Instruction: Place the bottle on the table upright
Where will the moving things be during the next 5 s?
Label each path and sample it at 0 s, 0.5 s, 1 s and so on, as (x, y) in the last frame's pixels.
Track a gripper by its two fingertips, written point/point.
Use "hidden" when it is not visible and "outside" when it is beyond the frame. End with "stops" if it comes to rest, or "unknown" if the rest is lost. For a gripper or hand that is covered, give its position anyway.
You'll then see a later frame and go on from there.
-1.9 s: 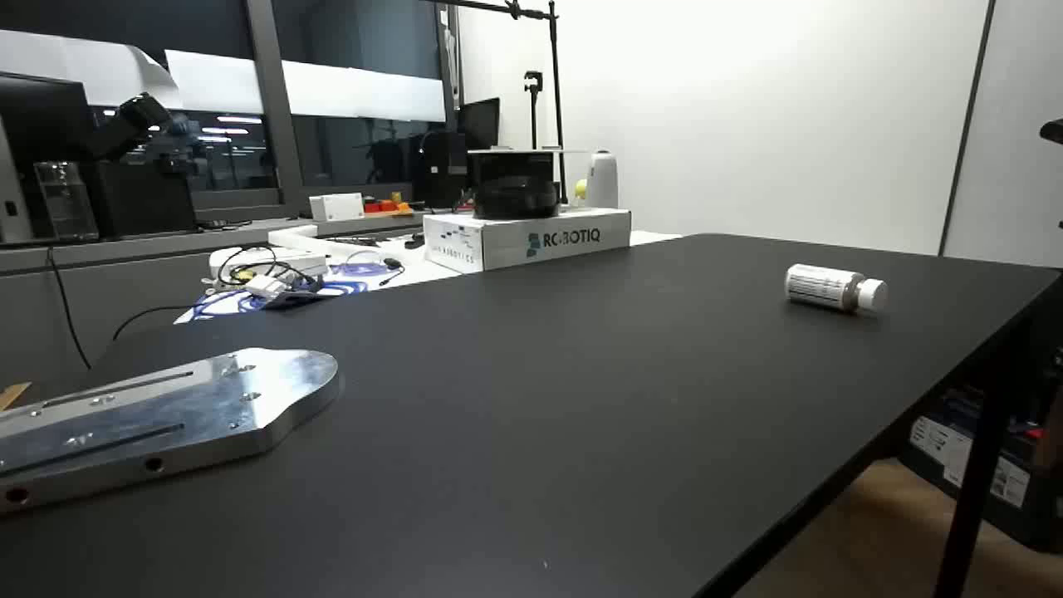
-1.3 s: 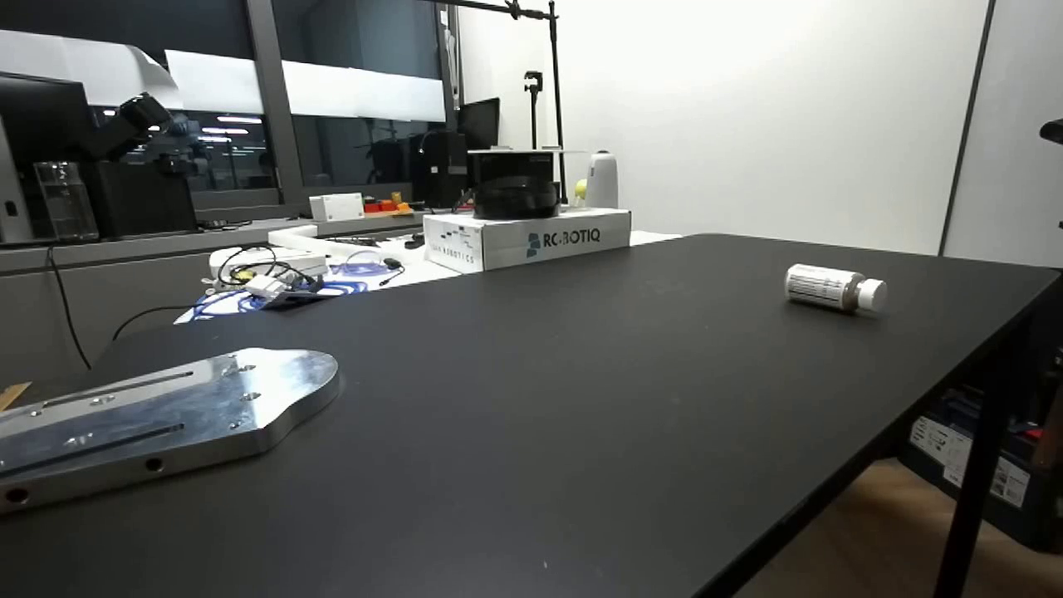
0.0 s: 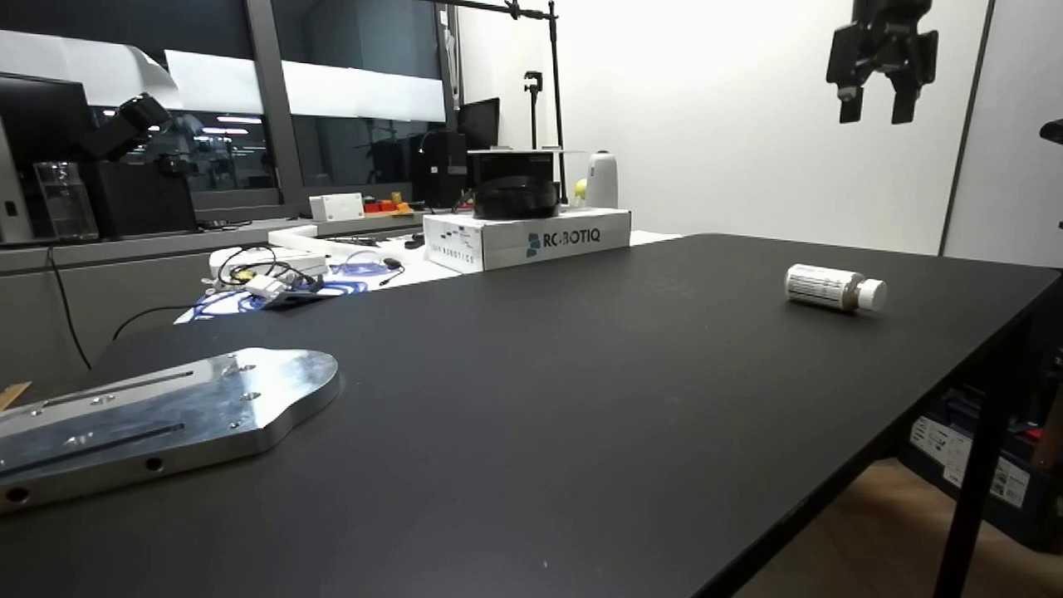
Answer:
white pill bottle: (835, 289) (835, 289) (835, 289) (835, 289) (835, 289) (835, 289) (843, 290) (847, 291) (846, 291) (863, 278) (863, 237)
gripper: (900, 123)/(852, 122) (909, 168)/(861, 172) (898, 173)/(853, 175) (879, 215)/(838, 218) (873, 252)/(836, 260) (866, 272)/(832, 282) (861, 275)/(828, 286) (857, 276)/(821, 287) (859, 285)/(825, 292) (888, 288)/(854, 292) (884, 236)/(842, 232)

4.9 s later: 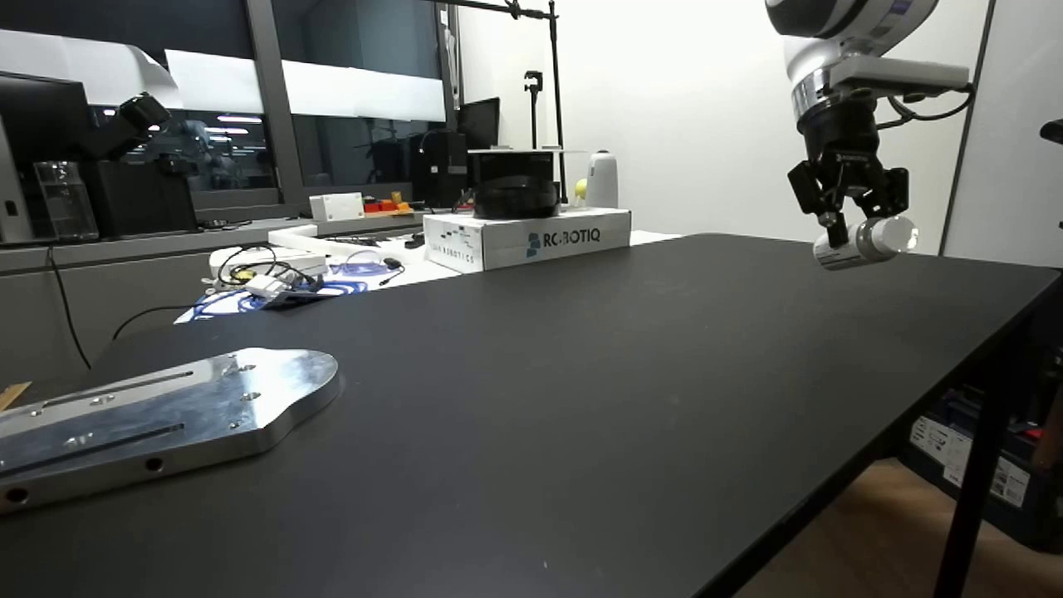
white pill bottle: (864, 243) (862, 223) (848, 232) (834, 248) (827, 260) (825, 257) (823, 241) (819, 226) (796, 238) (783, 241) (777, 244)
gripper: (882, 248)/(842, 245) (885, 225)/(840, 218) (870, 240)/(825, 233) (854, 254)/(809, 246) (848, 269)/(804, 263) (847, 269)/(803, 263) (849, 251)/(806, 244) (839, 232)/(798, 223) (815, 243)/(777, 234) (803, 246)/(767, 238) (795, 248)/(760, 241)

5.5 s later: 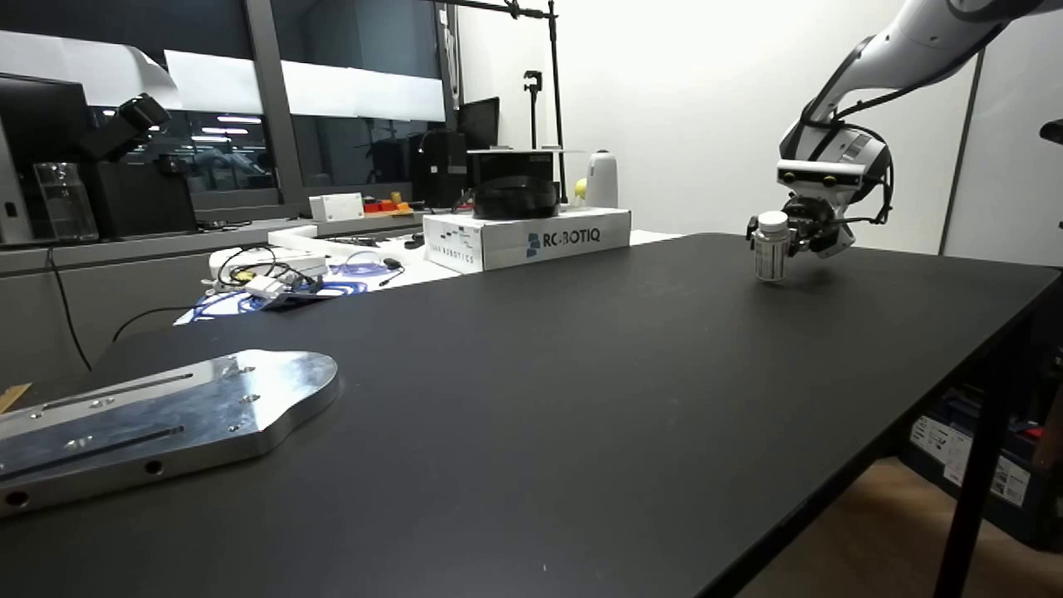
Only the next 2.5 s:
gripper: (789, 251)/(755, 245) (782, 250)/(750, 244) (791, 249)/(739, 239) (786, 243)/(734, 233) (796, 226)/(739, 218) (828, 202)/(762, 198)

